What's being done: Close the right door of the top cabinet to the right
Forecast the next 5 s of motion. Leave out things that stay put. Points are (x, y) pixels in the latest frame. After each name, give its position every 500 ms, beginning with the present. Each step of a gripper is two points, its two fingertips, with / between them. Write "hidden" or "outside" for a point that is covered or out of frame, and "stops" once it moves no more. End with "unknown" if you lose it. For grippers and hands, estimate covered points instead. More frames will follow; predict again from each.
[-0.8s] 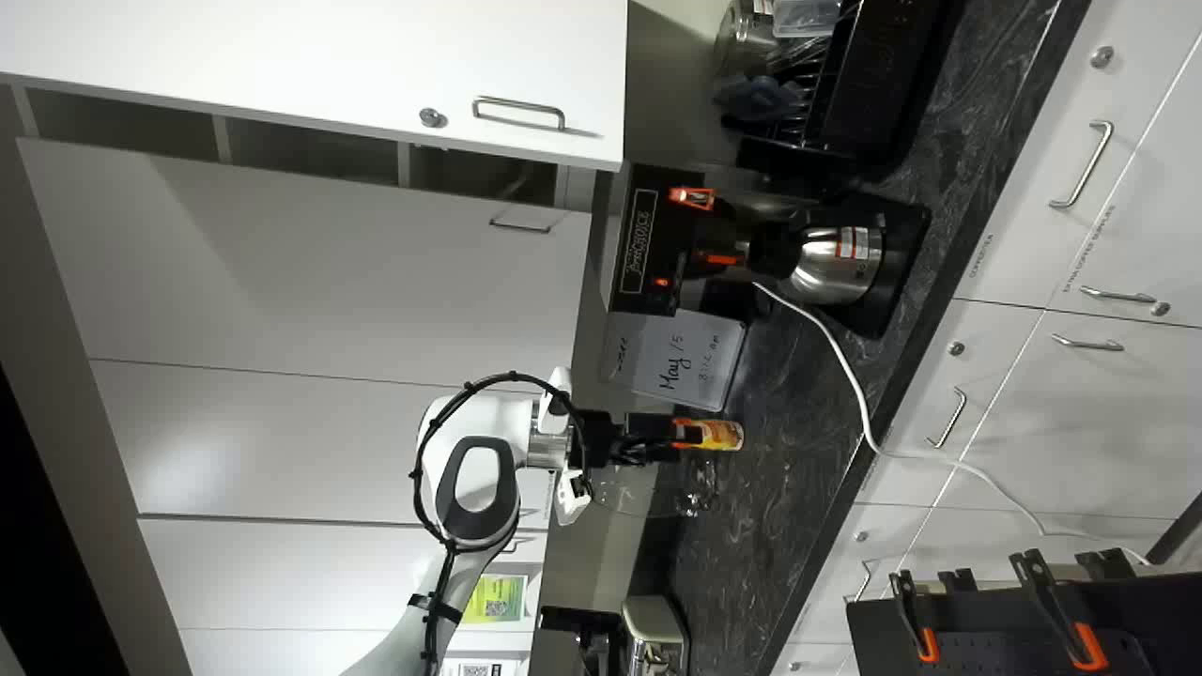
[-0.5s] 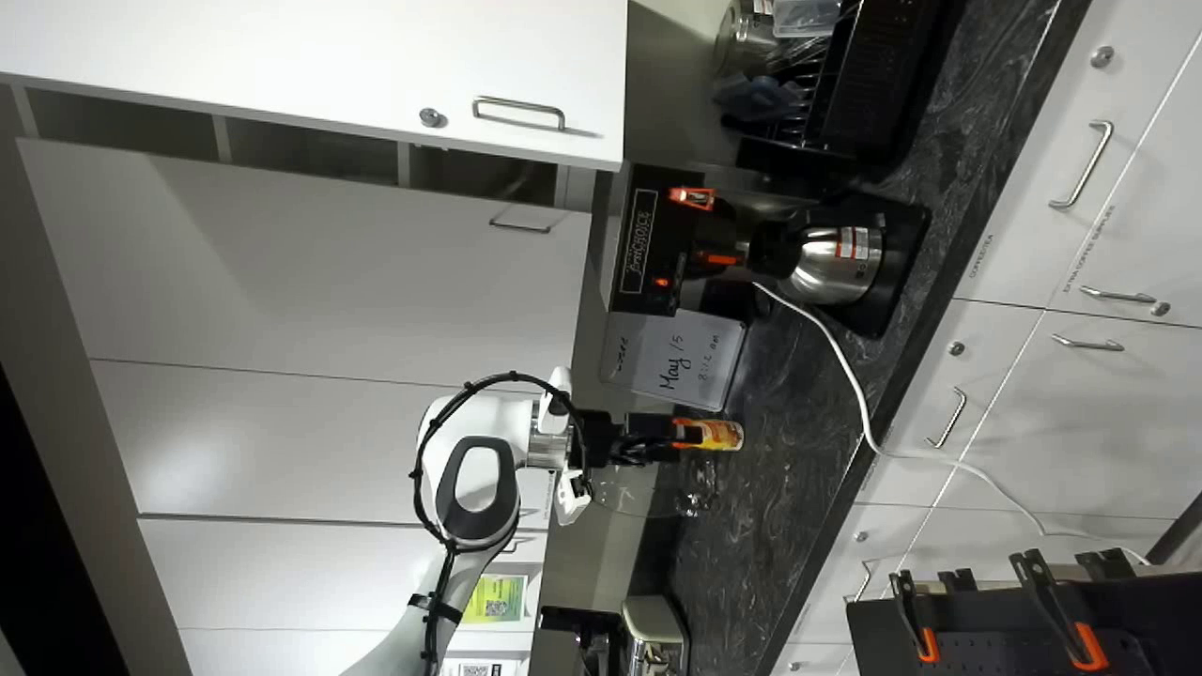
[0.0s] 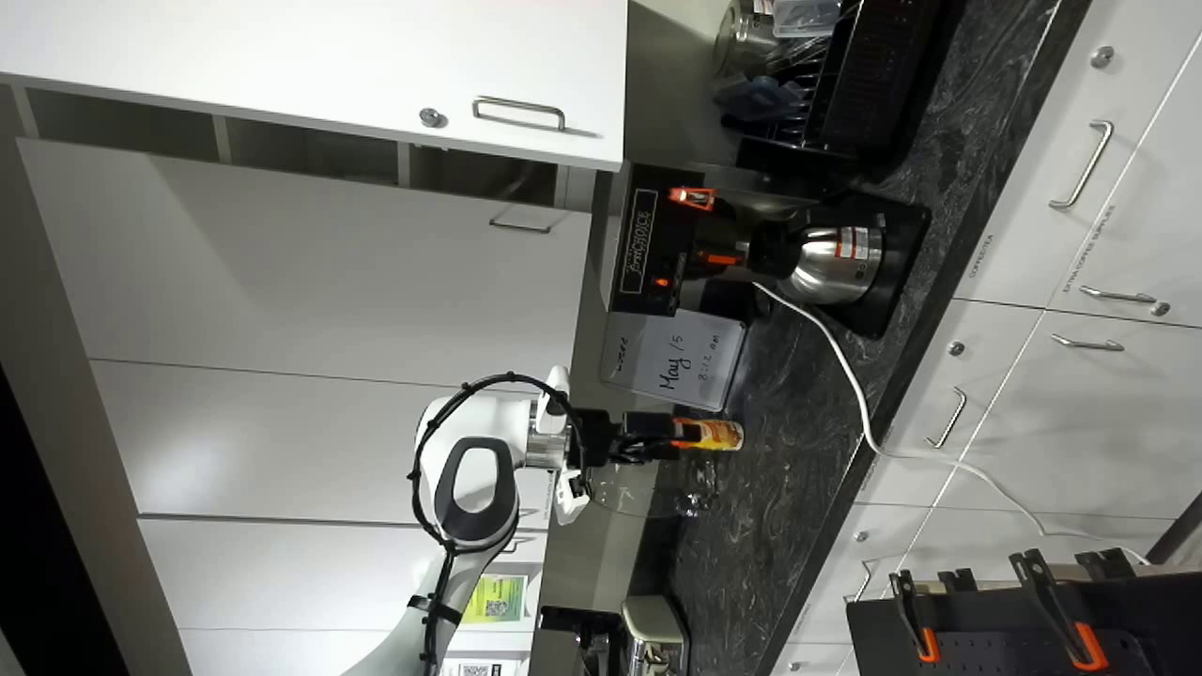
gripper: (699, 433)/(679, 452) (652, 403)/(640, 422) (555, 328)/(555, 353) (489, 261)/(497, 292) (490, 262)/(497, 292) (431, 218)/(444, 254) (443, 161)/(441, 215) (455, 166)/(447, 222) (459, 142)/(445, 197) (465, 118)/(438, 170) (486, 94)/(452, 143)

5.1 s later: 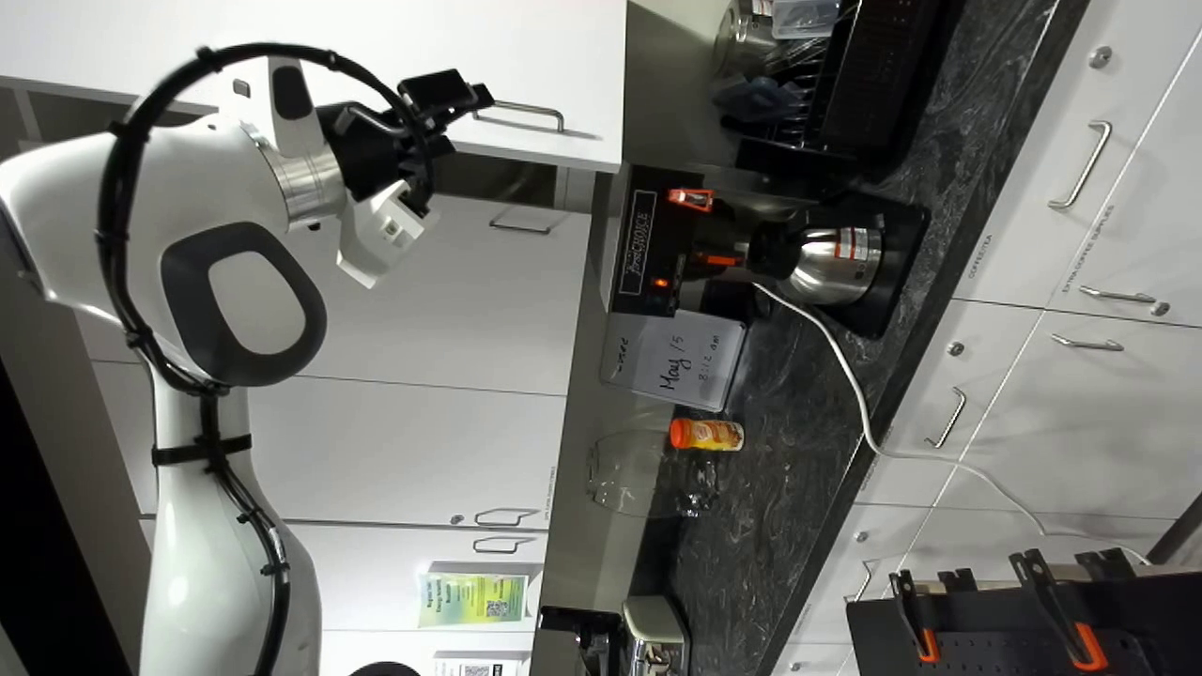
white cabinet door with metal handle: (353, 64) (353, 64) (352, 64) (345, 70) (335, 80) (330, 84) stops
gripper: (487, 91)/(453, 140) (487, 97)/(469, 120) (504, 121)/(503, 121) (513, 132)/(513, 132) (521, 157)/(521, 157) (524, 178)/(523, 179) (524, 187)/(524, 187) (517, 197)/(517, 197) (515, 199)/(515, 199) (520, 190)/(520, 191) (511, 190)/(510, 190)

